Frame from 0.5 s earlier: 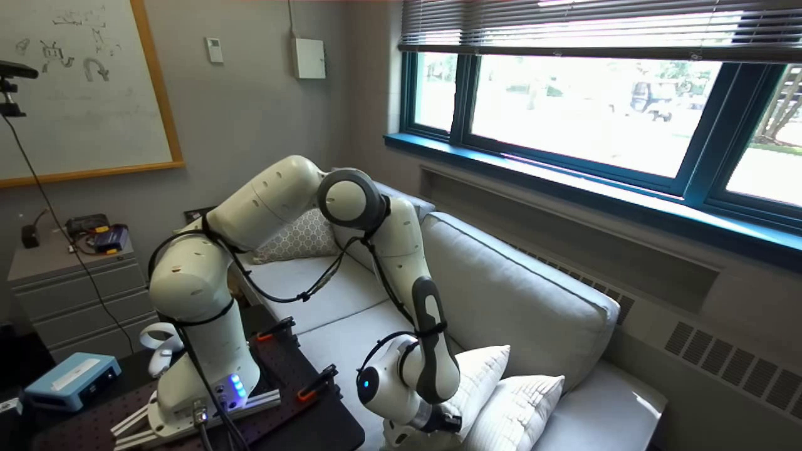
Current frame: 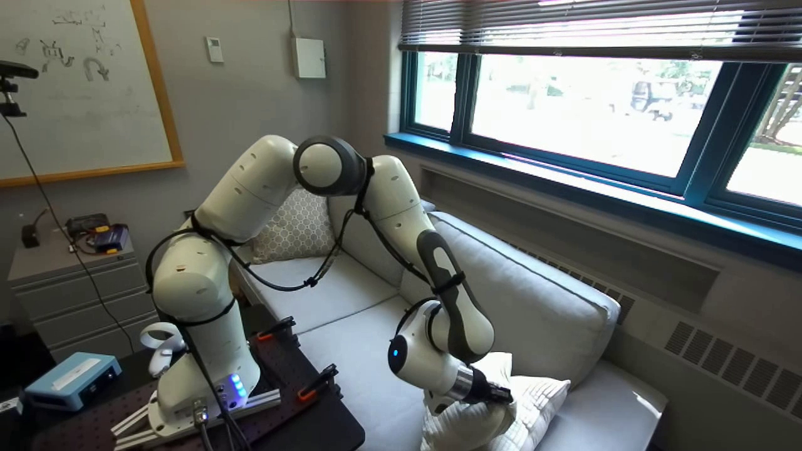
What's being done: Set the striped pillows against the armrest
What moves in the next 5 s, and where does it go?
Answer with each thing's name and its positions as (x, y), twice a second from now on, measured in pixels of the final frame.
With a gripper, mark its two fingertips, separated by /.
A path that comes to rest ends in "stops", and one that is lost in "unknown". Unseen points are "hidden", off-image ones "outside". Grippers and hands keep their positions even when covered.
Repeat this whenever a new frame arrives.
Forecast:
white striped pillow: (469, 407) (497, 389) (525, 371) (527, 357) (525, 345) (522, 327) (510, 338) (498, 351) (491, 360) (487, 363) (484, 360)
white striped pillow: (515, 426) (509, 423) (504, 420) stops
gripper: (509, 403)/(511, 403) (550, 379)/(552, 379) (574, 353)/(575, 354) (573, 343)/(574, 344) (571, 317)/(572, 318) (552, 274)/(553, 275) (510, 257)/(510, 258) (492, 305)/(493, 306) (472, 365)/(472, 367) (466, 366)/(467, 367) (469, 355)/(470, 356)

